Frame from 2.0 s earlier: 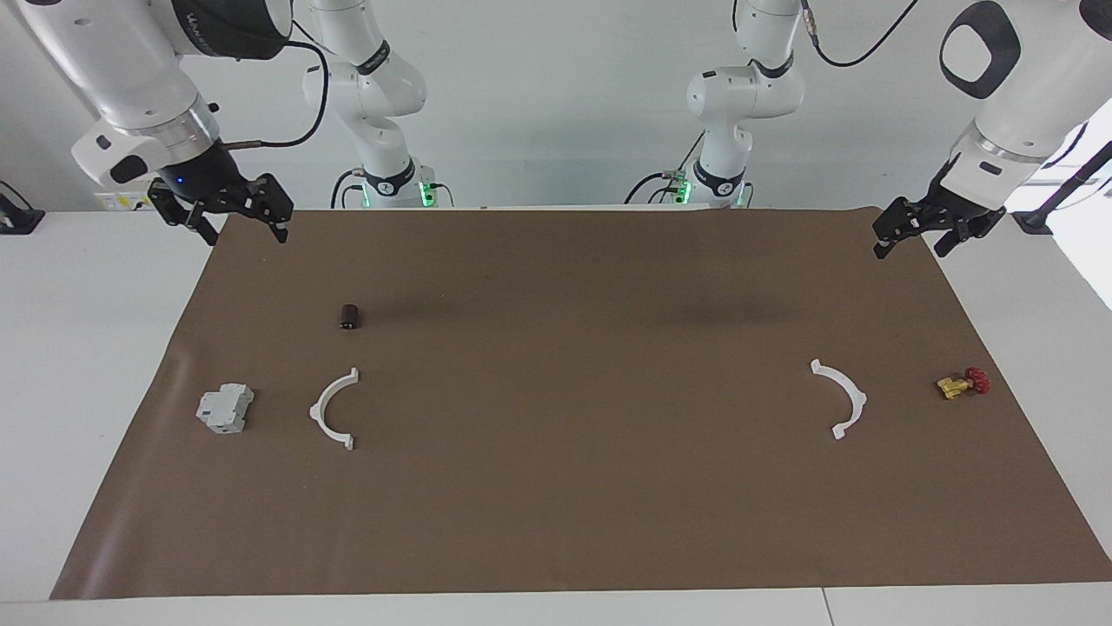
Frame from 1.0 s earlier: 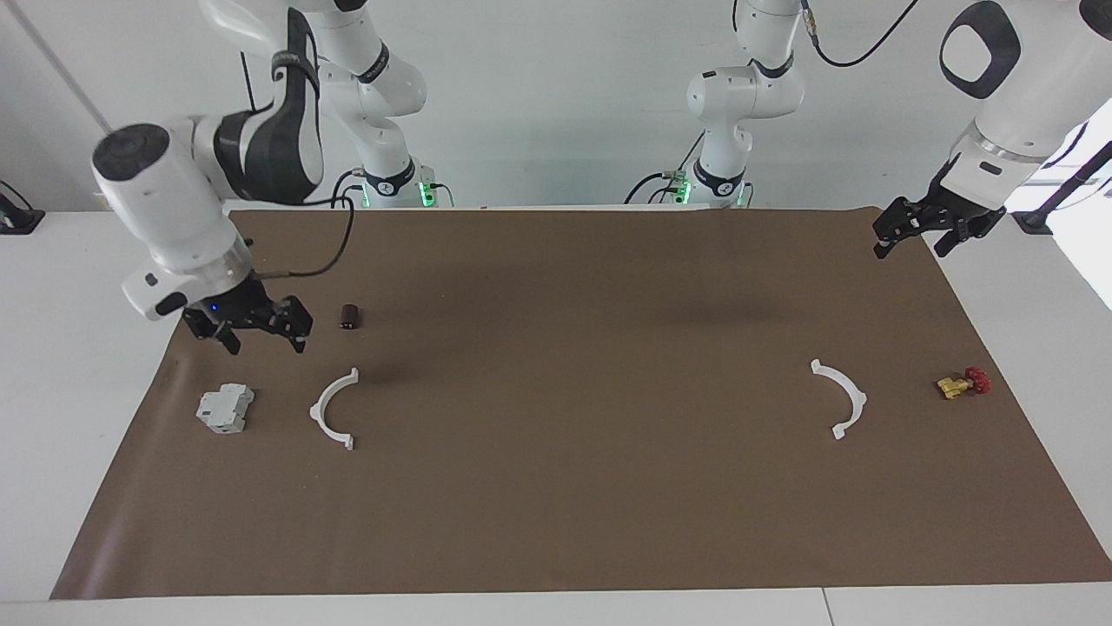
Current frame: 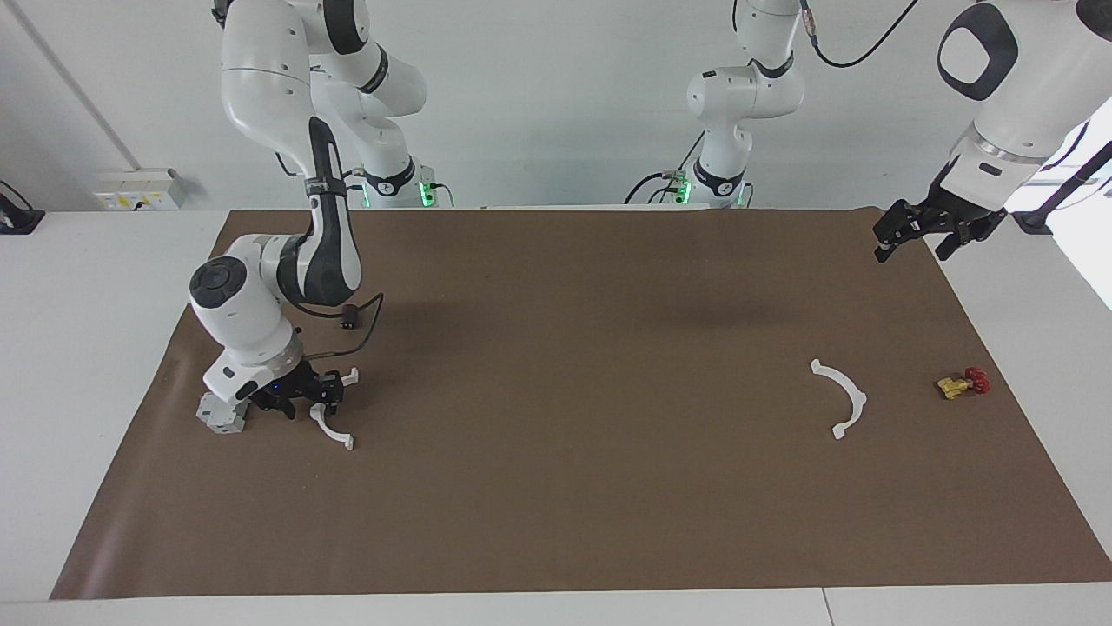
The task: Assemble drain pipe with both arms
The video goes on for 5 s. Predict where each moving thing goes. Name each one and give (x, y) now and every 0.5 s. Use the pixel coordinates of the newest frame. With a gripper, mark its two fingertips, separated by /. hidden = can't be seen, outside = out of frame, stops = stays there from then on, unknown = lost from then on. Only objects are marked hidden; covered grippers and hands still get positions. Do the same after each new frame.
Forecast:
white half-ring pipe clamp: (332, 407) (333, 408) (410, 402) (524, 380) stops
white half-ring pipe clamp: (843, 396) (843, 396) (843, 396) (843, 396) (843, 396) (844, 396) (834, 387) (730, 383) (644, 383) (619, 385) (591, 387)
robot's left gripper: (884, 267)/(941, 264) (862, 330)/(914, 326) (840, 377)/(888, 374) (834, 393)/(879, 389) (845, 395)/(875, 392) (858, 396)/(869, 396) (843, 383)/(854, 383) (743, 378)/(754, 377) (649, 381)/(659, 378) (608, 387)/(618, 385) (590, 385)/(600, 384)
robot's right gripper: (294, 416)/(330, 412) (314, 417)/(325, 415) (433, 401)/(445, 400) (506, 392)/(517, 390) (504, 392)/(520, 390) (430, 374)/(485, 372) (271, 241)/(332, 243) (253, 249)/(314, 252) (247, 251)/(309, 254) (229, 252)/(291, 257) (231, 253)/(292, 257)

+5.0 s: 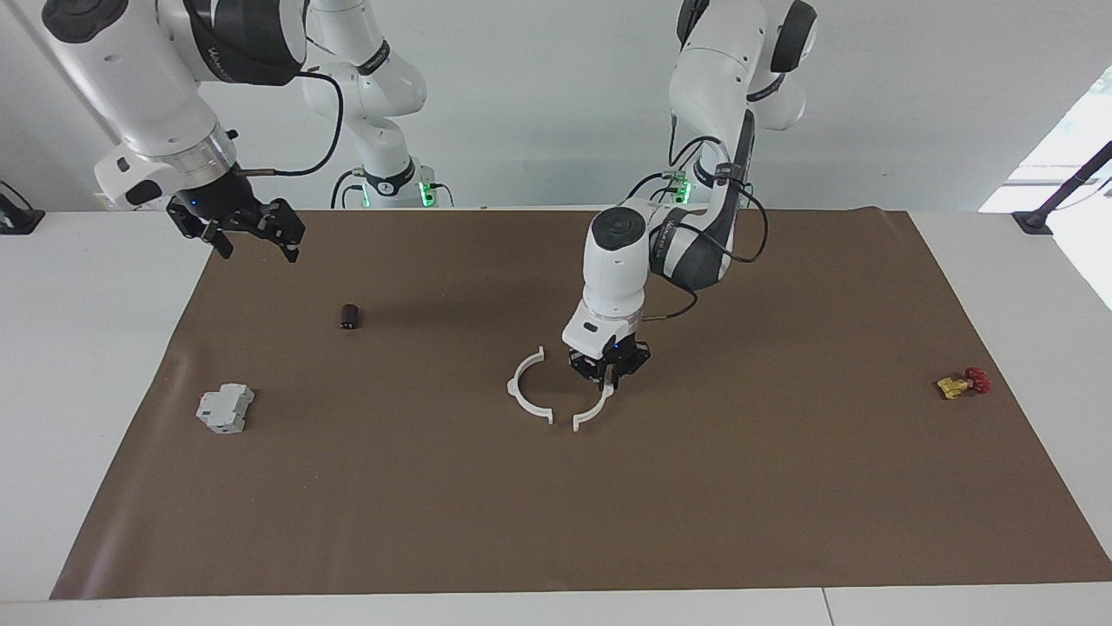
white half-ring pipe clamp: (592, 388) (573, 385) stops
robot's left gripper: (591, 386)/(601, 385) (582, 380)/(592, 379) (582, 381)/(592, 379) (578, 379)/(588, 377) (577, 378)/(586, 376) (575, 376)/(584, 374) (575, 379)/(585, 377) (575, 379)/(585, 377) (565, 380)/(596, 374) (582, 386)/(627, 376) (694, 348)/(743, 341)

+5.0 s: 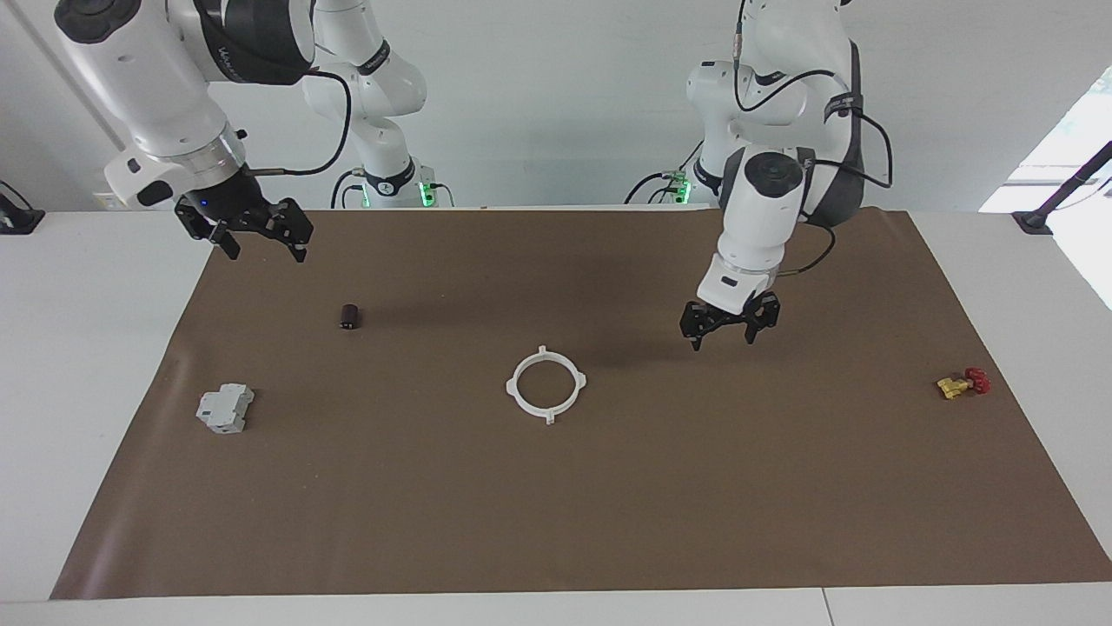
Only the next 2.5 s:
robot's left gripper: (699, 347)/(747, 340) (789, 329)/(842, 324) (864, 284)/(921, 282) (893, 251)/(953, 250) (885, 251)/(943, 249) (881, 241)/(936, 236)

